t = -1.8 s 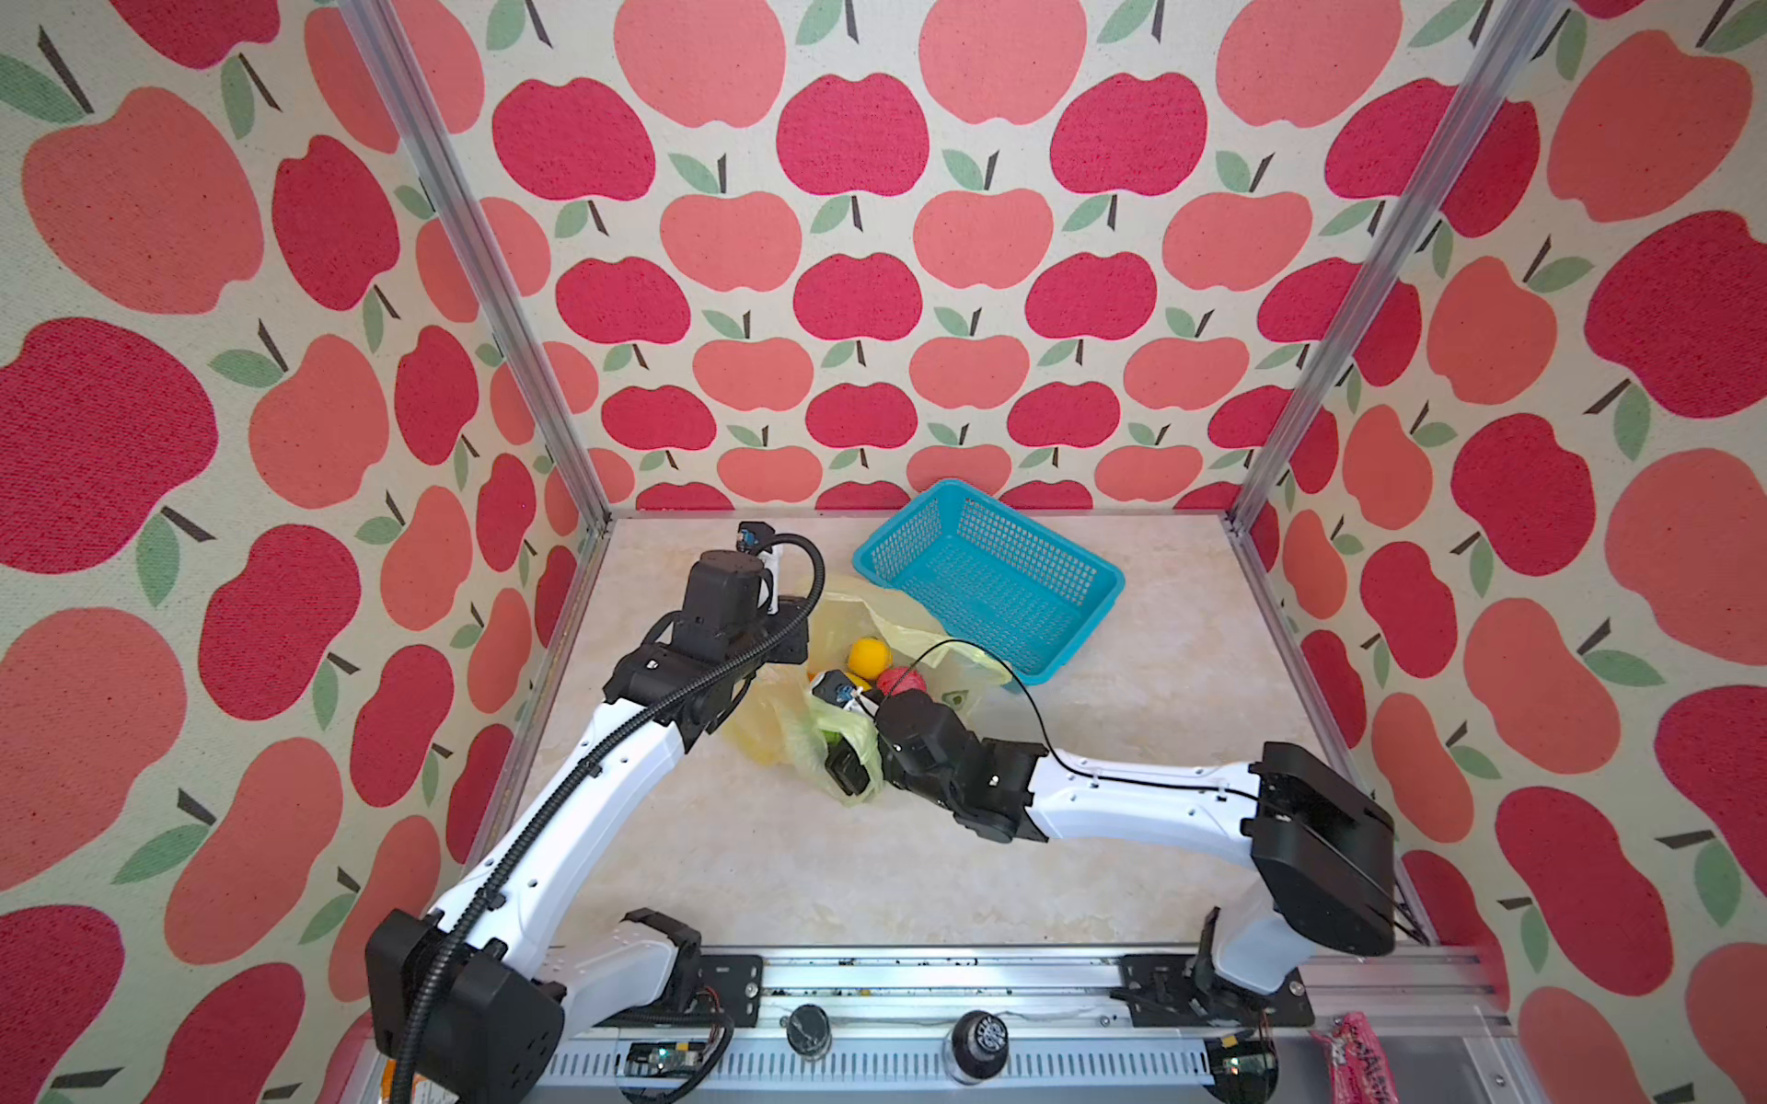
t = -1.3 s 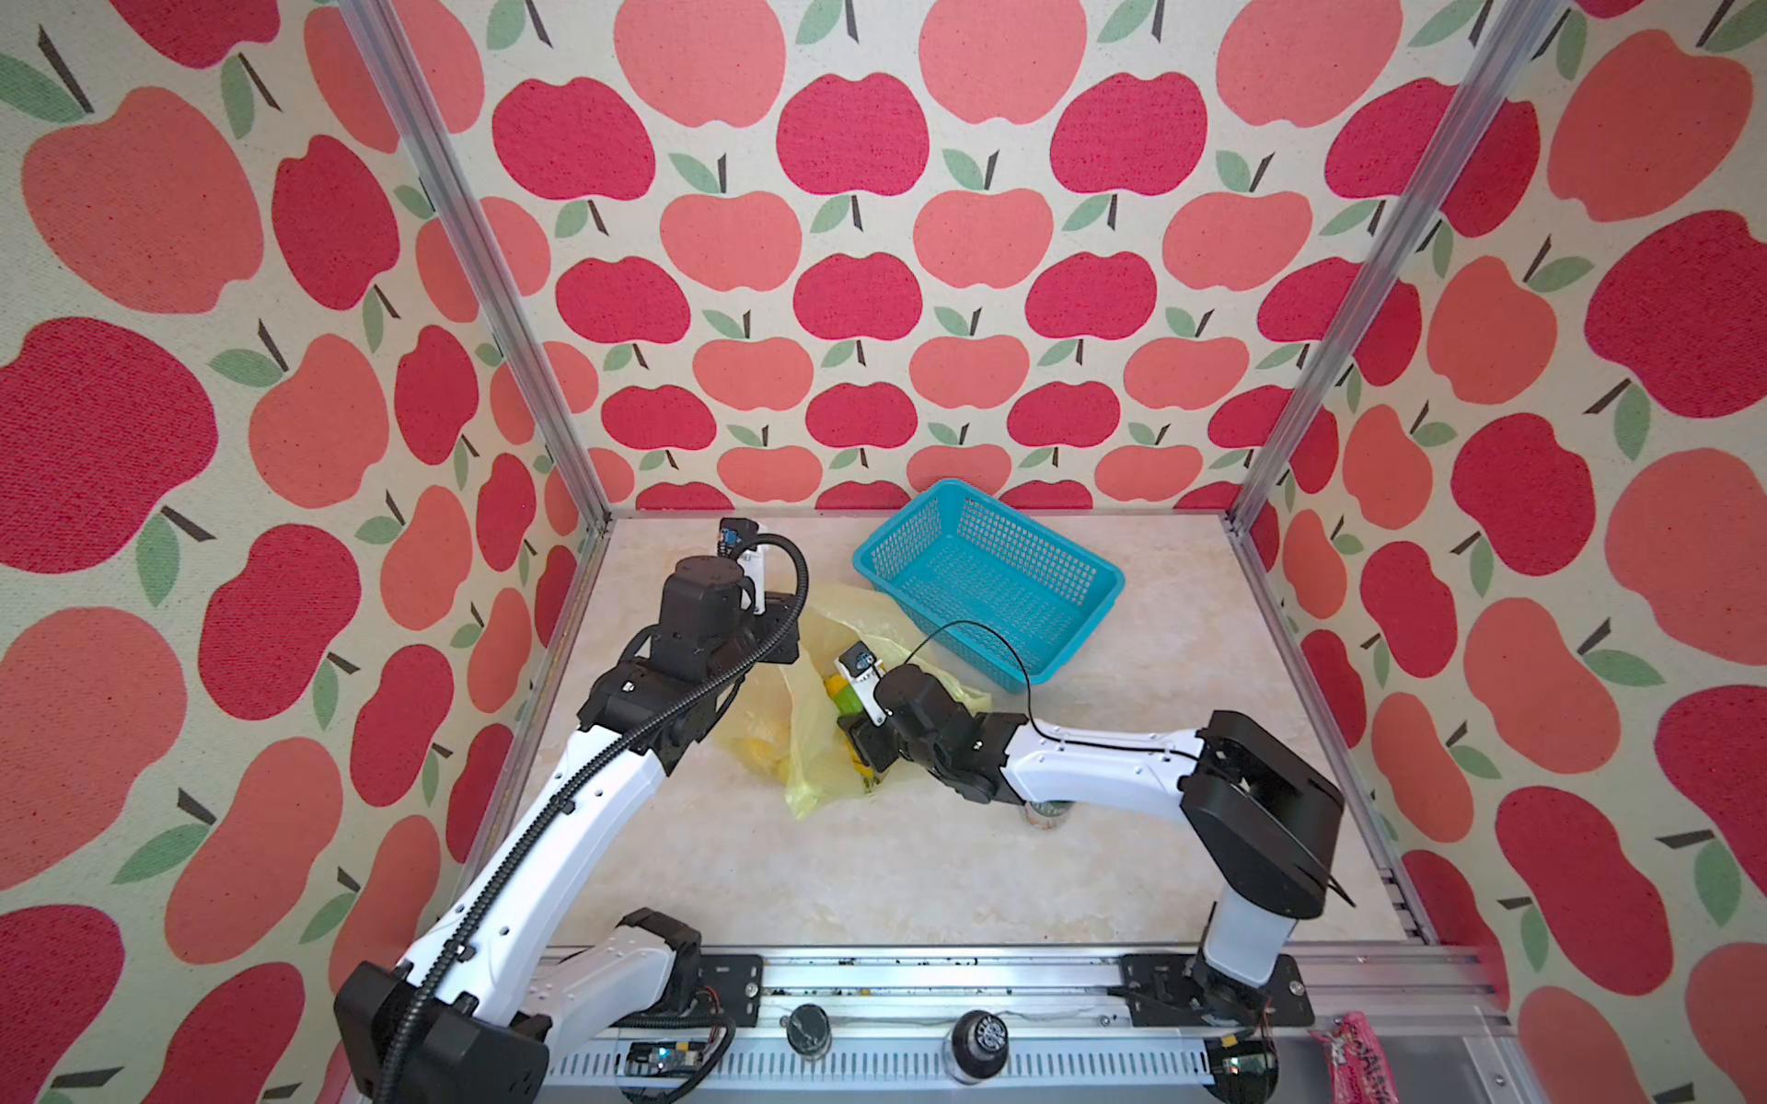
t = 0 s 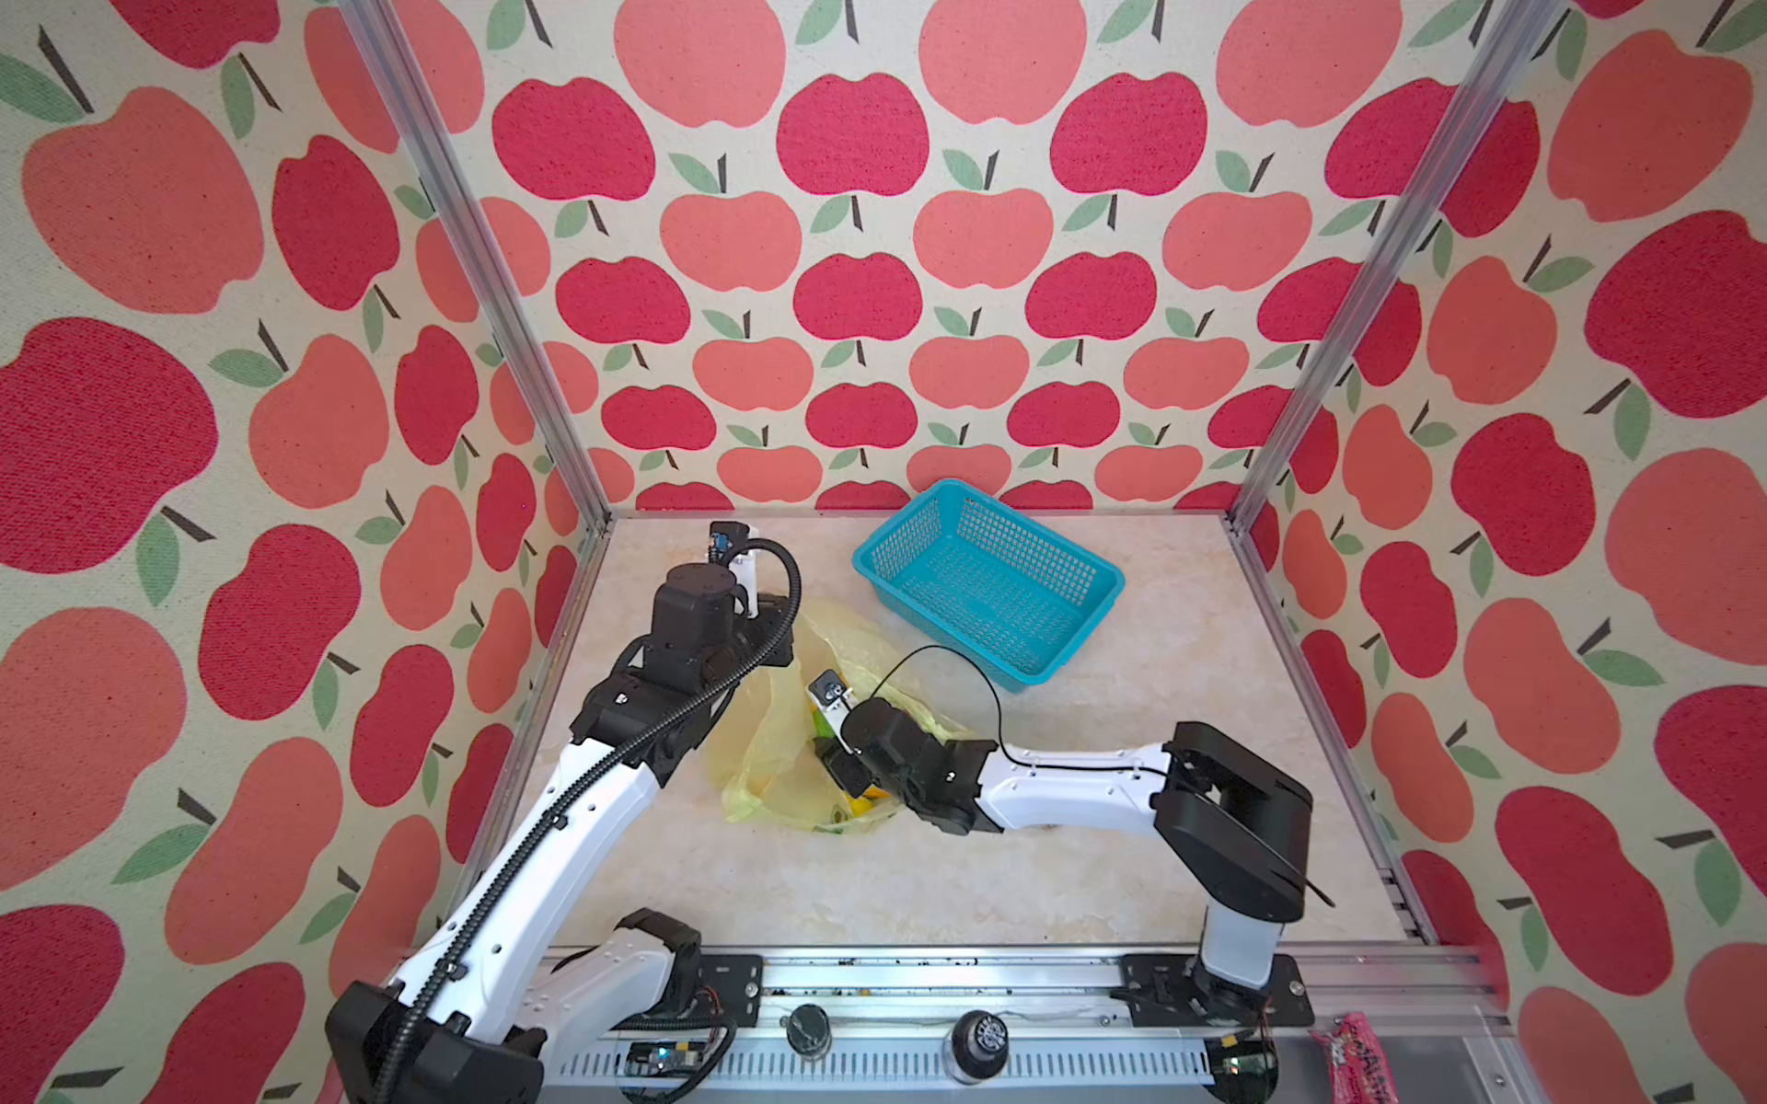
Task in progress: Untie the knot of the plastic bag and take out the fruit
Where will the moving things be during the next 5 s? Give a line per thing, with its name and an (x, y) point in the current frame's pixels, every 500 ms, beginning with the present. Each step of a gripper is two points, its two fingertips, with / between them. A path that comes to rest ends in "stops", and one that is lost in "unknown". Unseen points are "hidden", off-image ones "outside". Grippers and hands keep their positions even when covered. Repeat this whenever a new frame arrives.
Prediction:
green fruit: (828, 729) hidden hidden (850, 754) (889, 724) (1038, 658) (1074, 624) hidden (1030, 652) (1025, 666) (1024, 666)
right gripper: (817, 751)/(845, 712) (818, 765)/(846, 726) (831, 772)/(858, 732) (839, 782)/(867, 738) (873, 750)/(908, 708) (1014, 673)/(1067, 646) (1051, 631)/(1094, 618) (1036, 625)/(1070, 614) (1009, 641)/(1049, 638) (993, 650)/(1047, 647) (1041, 616)/(1080, 615)

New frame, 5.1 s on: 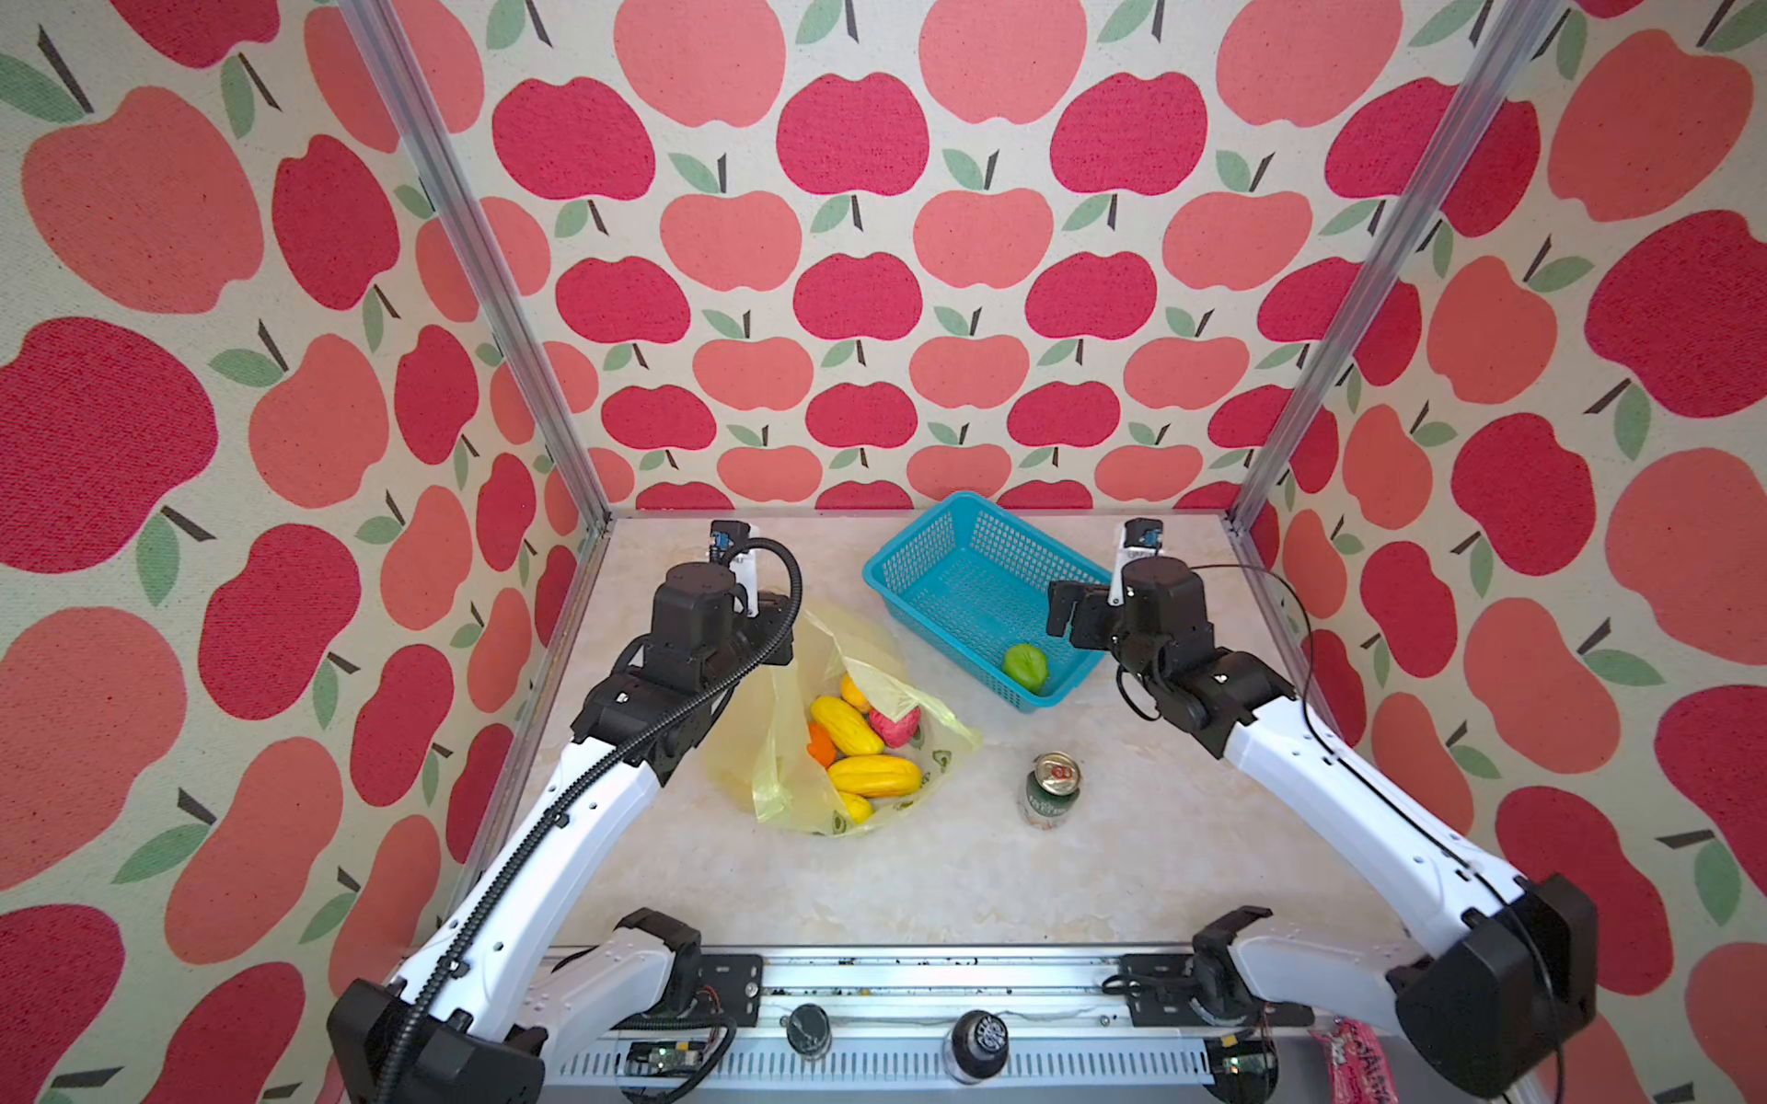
yellow plastic bag: (831, 720) (831, 720) (831, 720) (829, 720) (826, 720) (819, 719) (812, 718) stops
right gripper: (1049, 610)/(1085, 610) (987, 655)/(1021, 635) (925, 700)/(956, 661) (882, 738)/(906, 690) (853, 773)/(864, 723) (836, 790)/(846, 741) (826, 809)/(834, 759) (814, 822)/(822, 773) (801, 814)/(810, 766) (787, 800)/(798, 753) (814, 776)/(832, 735)

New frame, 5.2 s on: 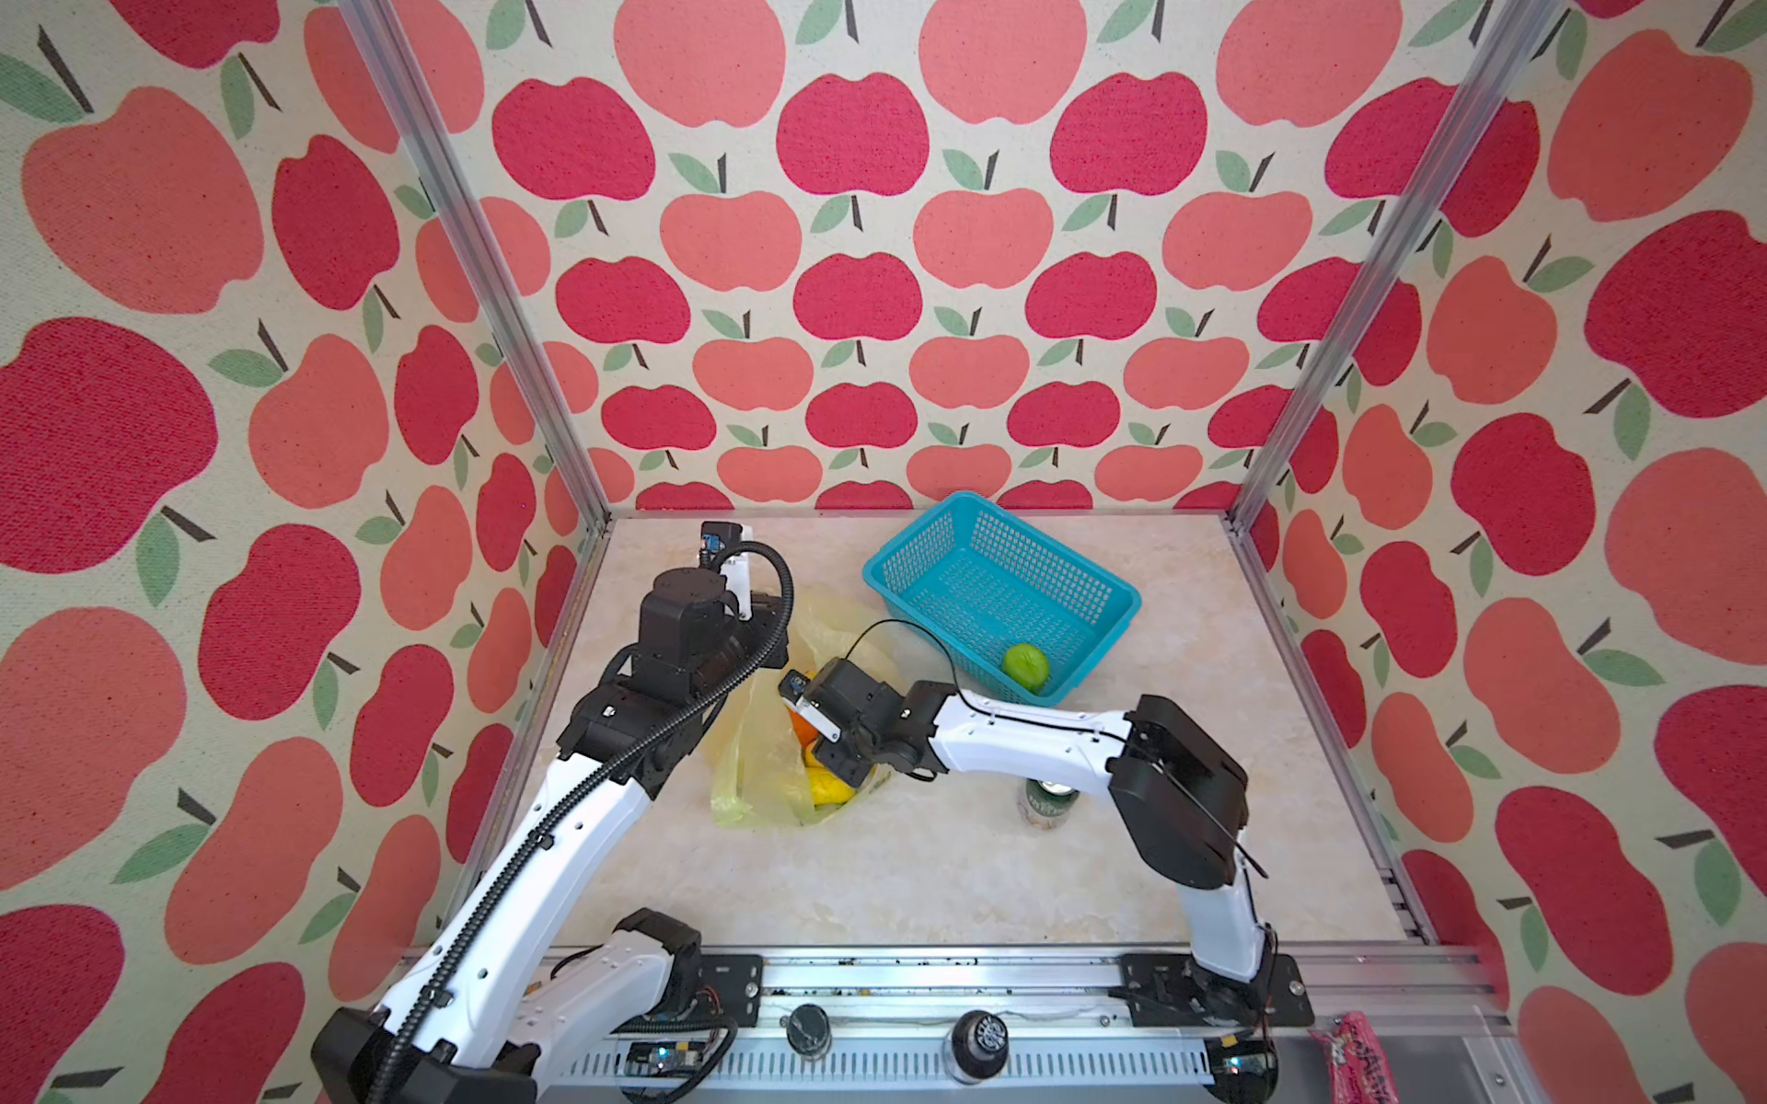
orange-yellow mango: (842, 770) (856, 773) (867, 762) (896, 717) (985, 652) (1055, 605) (1052, 627) (1063, 638) (1055, 640) stops
right gripper: (817, 759)/(839, 723) (826, 778)/(850, 748) (847, 774)/(869, 743) (887, 739)/(910, 702) (975, 674)/(1004, 647) (1045, 626)/(1077, 606) (1040, 635)/(1072, 620) (1045, 633)/(1081, 625) (1040, 628)/(1078, 624) (1045, 618)/(1081, 615) (1024, 632)/(1066, 617)

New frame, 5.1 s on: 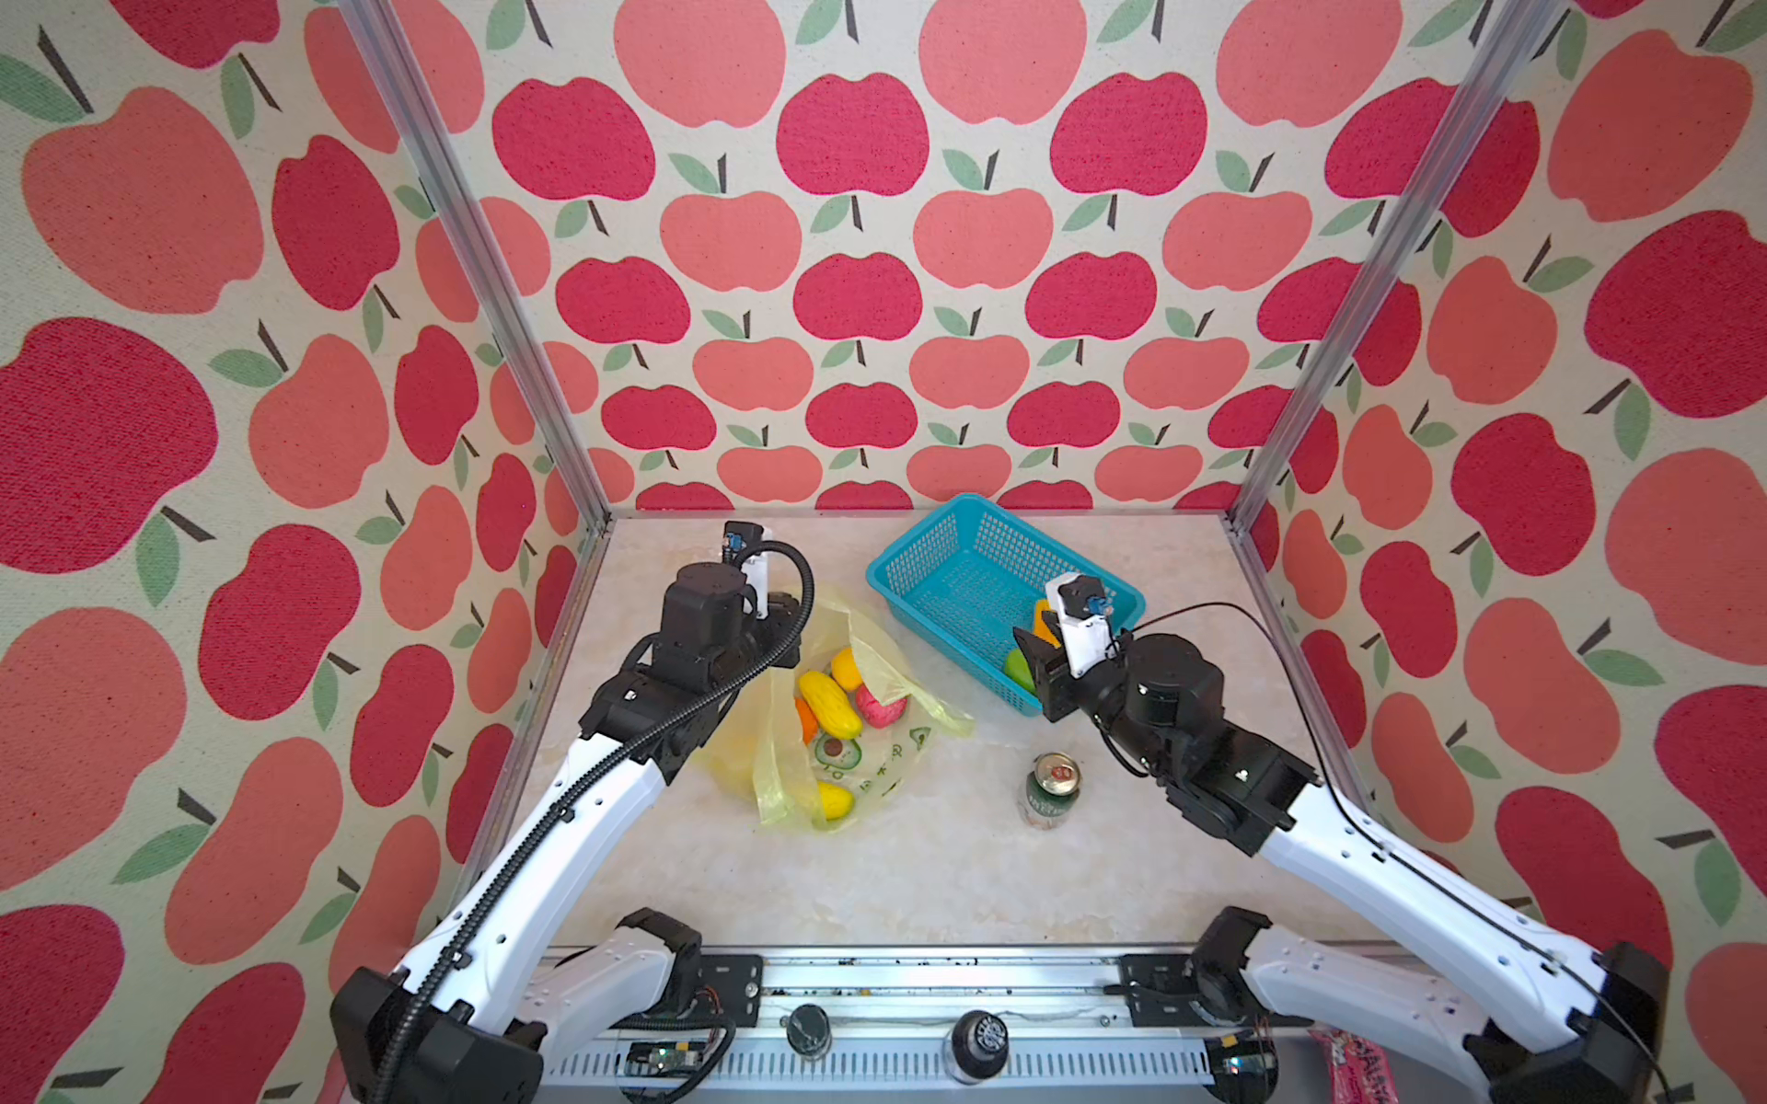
yellow plastic bag: (826, 712) (822, 707) (818, 708) (814, 710) (799, 713) (781, 714) (782, 711) (788, 698) (806, 693) stops
long yellow fruit: (823, 798) (823, 798) (823, 799) (823, 800) hidden hidden hidden (787, 737) hidden hidden hidden
right gripper: (1016, 638)/(1060, 618) (884, 730)/(911, 694) (847, 757)/(868, 721) (810, 785)/(826, 749) (777, 832)/(792, 788) (753, 824)/(770, 780) (767, 813)/(784, 770) (799, 764)/(818, 722) stops

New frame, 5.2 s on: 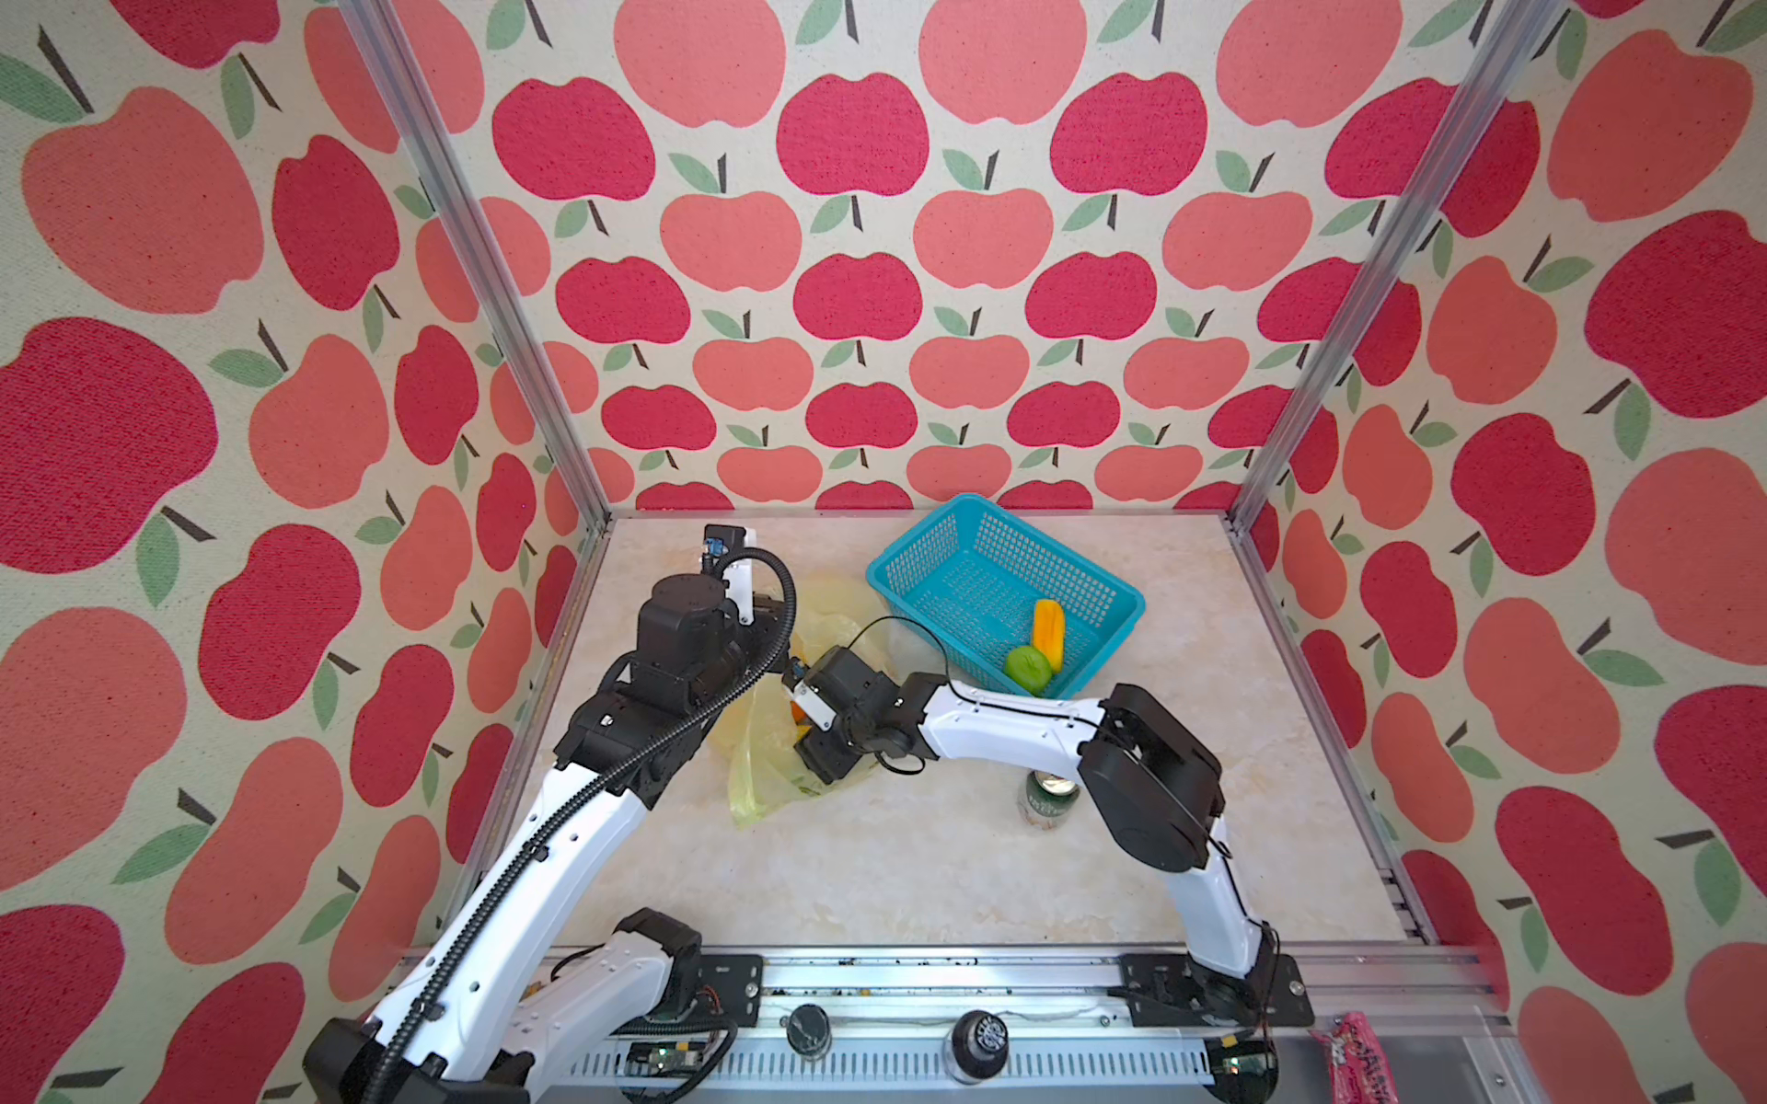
long yellow fruit: hidden (792, 731) (812, 723) (875, 662) (965, 644) (1055, 627) (1065, 640) stops
right gripper: (798, 753)/(817, 712) (787, 751)/(806, 715) (812, 742)/(831, 709) (878, 687)/(900, 654) (959, 662)/(986, 639) (1041, 638)/(1071, 624) (1048, 641)/(1082, 632) (1056, 639)/(1092, 634) (1043, 643)/(1082, 633) (956, 698)/(994, 672) (839, 771)/(864, 735)

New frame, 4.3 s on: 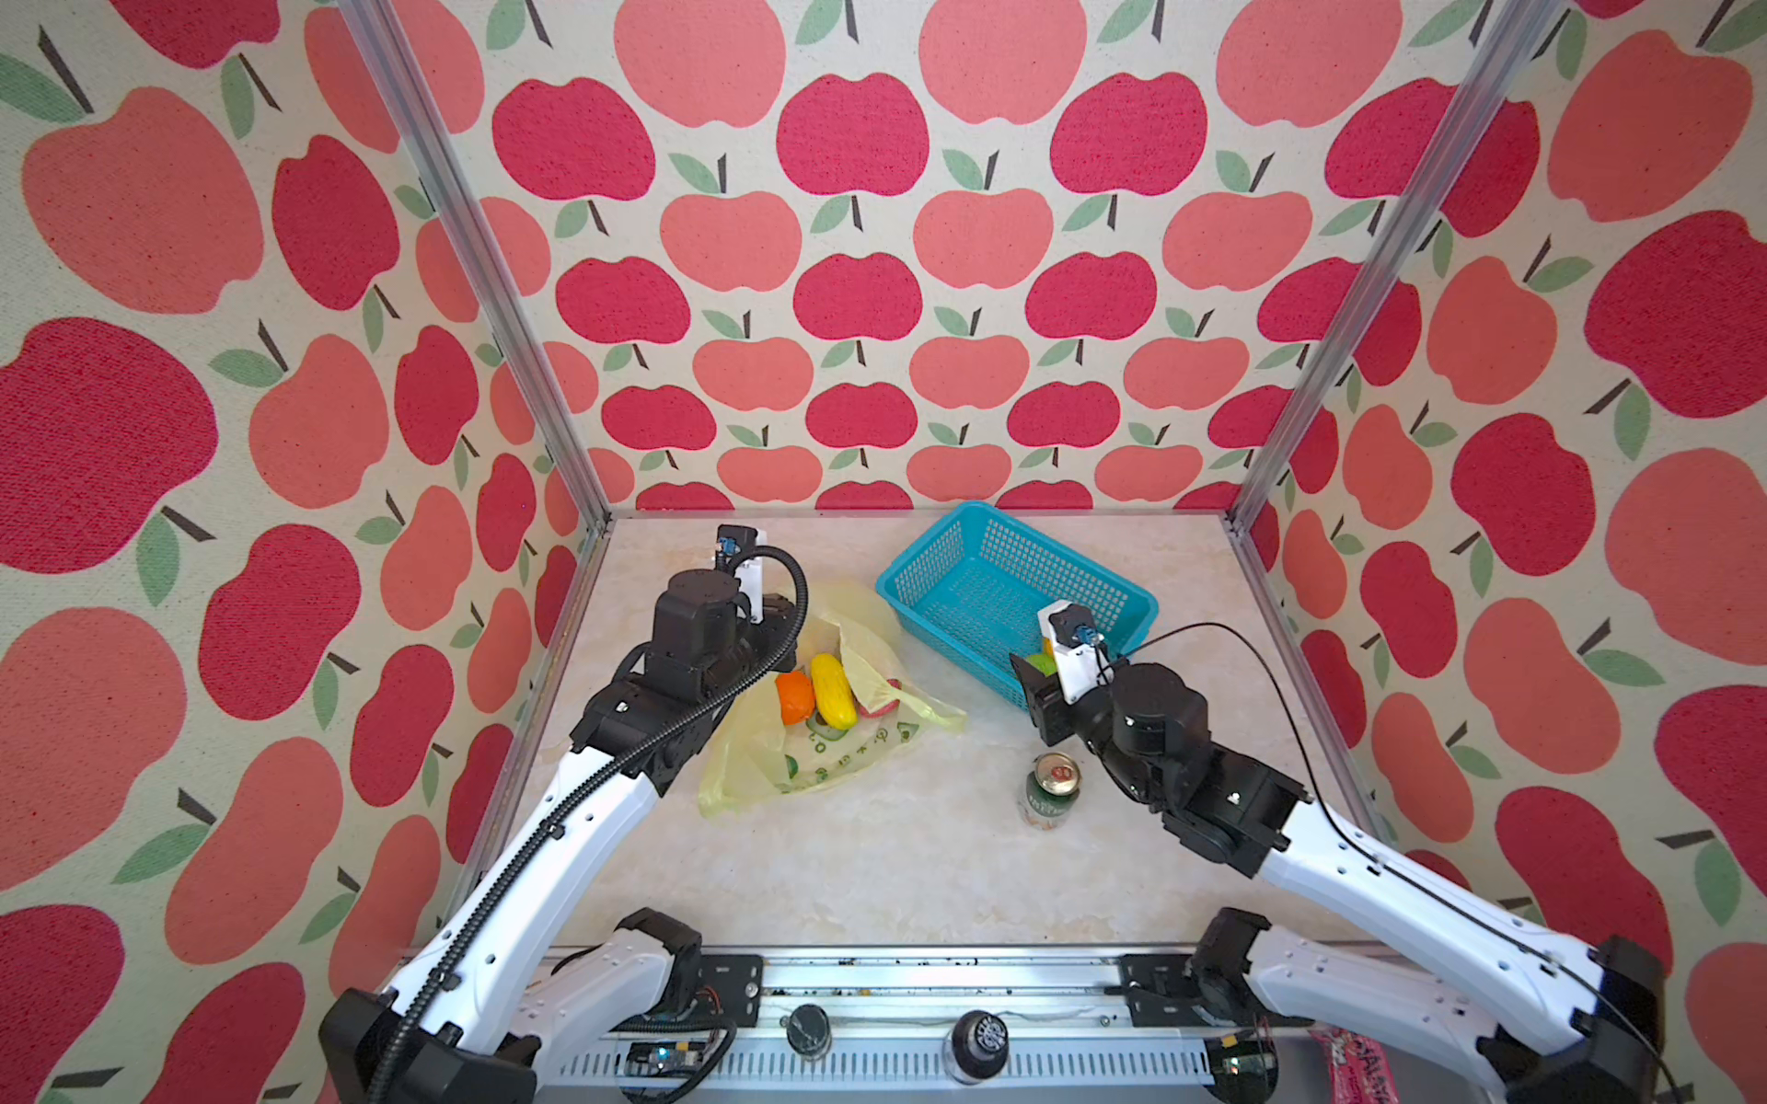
right gripper: (1013, 660)/(1057, 638) (871, 756)/(899, 723) (830, 758)/(854, 721) (815, 735)/(838, 698) (804, 718)/(826, 679) (808, 718)/(830, 681) (836, 726)/(861, 684) (808, 706)/(831, 669) (790, 693)/(812, 657) (801, 701)/(823, 668) (826, 693)/(853, 662)

